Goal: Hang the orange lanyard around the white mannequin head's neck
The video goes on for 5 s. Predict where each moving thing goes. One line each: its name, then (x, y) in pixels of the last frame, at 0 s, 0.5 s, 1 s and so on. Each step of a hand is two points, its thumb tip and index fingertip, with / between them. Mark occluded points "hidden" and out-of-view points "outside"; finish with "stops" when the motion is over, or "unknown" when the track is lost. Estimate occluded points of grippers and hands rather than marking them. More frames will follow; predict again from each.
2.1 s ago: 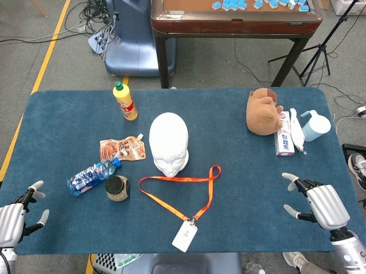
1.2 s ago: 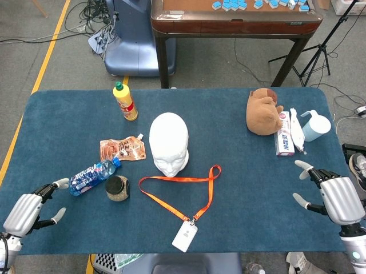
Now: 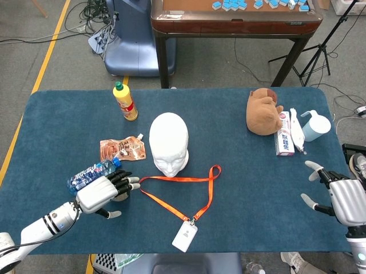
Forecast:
jar with black lid: (118, 188) (118, 188) hidden hidden hidden hidden hidden (88, 197) stops
left robot hand: (120, 213)/(139, 186) (128, 213)/(145, 186) (129, 210)/(141, 188) (124, 209)/(134, 189) (112, 212)/(120, 194) (105, 212)/(112, 193) (114, 203)/(120, 186) (121, 196)/(129, 179) (134, 191)/(138, 176) (140, 188)/(141, 176) (143, 187)/(143, 177)
right robot hand: (302, 195)/(306, 163) (306, 196)/(310, 164) (309, 197)/(313, 165) (308, 198)/(312, 165) (307, 198)/(310, 166) (305, 198)/(309, 166) (305, 198)/(308, 166) (305, 199)/(309, 167) (307, 200)/(311, 168) (308, 201)/(312, 168) (311, 202)/(316, 170)

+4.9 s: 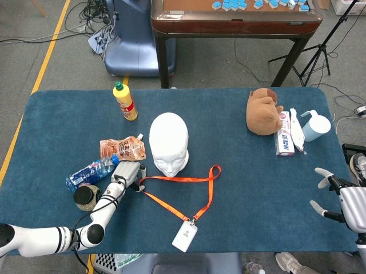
orange lanyard with white badge: (183, 205) (183, 205) (183, 205) (183, 205) (182, 205) (182, 206) (182, 206) (182, 206) (182, 206) (189, 199) (186, 199)
left robot hand: (144, 187)/(144, 177) (142, 183)/(142, 174) (142, 183)/(142, 175) (141, 181)/(140, 178) (141, 184)/(141, 182) (140, 187)/(140, 184) (138, 187)/(138, 184) stops
right robot hand: (311, 201)/(316, 170) (313, 203)/(319, 170) (313, 202)/(318, 170) (313, 203)/(317, 170) (300, 201)/(302, 170) (271, 199)/(266, 174) (230, 197)/(220, 191) (217, 201)/(208, 196) (219, 204)/(210, 199) (240, 219)/(234, 205) (228, 220)/(222, 194)

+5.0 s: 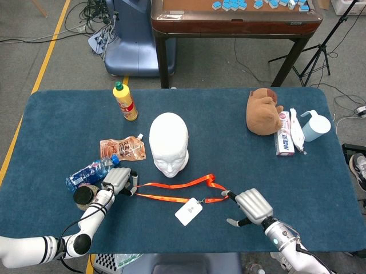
orange lanyard with white badge: (186, 199) (186, 199) (186, 199) (185, 200) (185, 200) (185, 200) (185, 200) (183, 198) (176, 187) (173, 174) (170, 165)
left robot hand: (136, 188)/(136, 186) (136, 188)/(135, 186) (137, 188)/(137, 186) (137, 188)/(136, 186) (136, 189)/(136, 187) (136, 190)/(135, 187) (136, 190)/(135, 187) (133, 185)/(132, 182) (129, 170)/(129, 167) (127, 153)/(126, 150) (126, 136)/(126, 133)
right robot hand: (228, 220)/(222, 194) (226, 199)/(222, 184) (215, 186)/(212, 175) (208, 182)/(207, 173) (206, 180)/(205, 172) (205, 179)/(204, 173) (204, 179)/(204, 175) (209, 179)/(210, 176) (225, 167)/(229, 165) (222, 151)/(227, 148) (216, 138)/(221, 136)

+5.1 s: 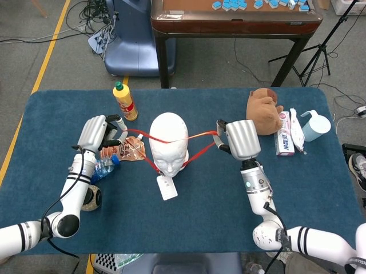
orange lanyard with white badge: (170, 163) (169, 158) (169, 153) (172, 155) (180, 162) stops
left robot hand: (126, 132)/(126, 130) (127, 123)/(126, 120) (127, 118)/(126, 112) (134, 122)/(130, 106) (137, 121)/(122, 99) (122, 148)/(112, 116) (93, 169)/(79, 132) (65, 189)/(52, 150) (55, 195)/(43, 157) (53, 196)/(41, 159) (52, 197)/(41, 161)
right robot hand: (214, 135)/(219, 134) (212, 126)/(217, 125) (211, 123)/(215, 115) (209, 128)/(212, 96) (210, 137)/(215, 98) (225, 156)/(228, 115) (253, 179)/(250, 146) (249, 194)/(240, 171) (224, 199)/(213, 186) (201, 199)/(191, 190) (186, 199)/(176, 190)

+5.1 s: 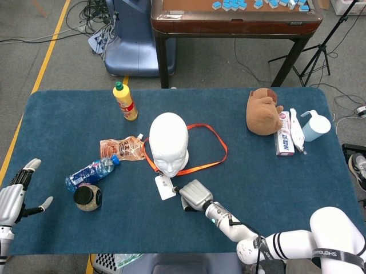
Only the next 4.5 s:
orange lanyard with white badge: (180, 162) (182, 166) (182, 166) (184, 169) (188, 174) stops
left robot hand: (52, 197)/(41, 161) (54, 199)/(42, 163) (52, 201)/(41, 165) (50, 203)/(38, 166) (54, 204)/(42, 167) (55, 205)/(44, 168) (54, 206)/(43, 169) (52, 207)/(42, 170) (52, 206)/(41, 169) (48, 205)/(36, 168)
right robot hand: (182, 199)/(173, 190) (189, 212)/(180, 205) (190, 207)/(180, 198) (183, 205)/(176, 195) (196, 214)/(187, 204) (208, 219)/(197, 208) (209, 222)/(199, 212) (202, 224)/(193, 215) (203, 222)/(192, 211) (244, 205)/(236, 187)

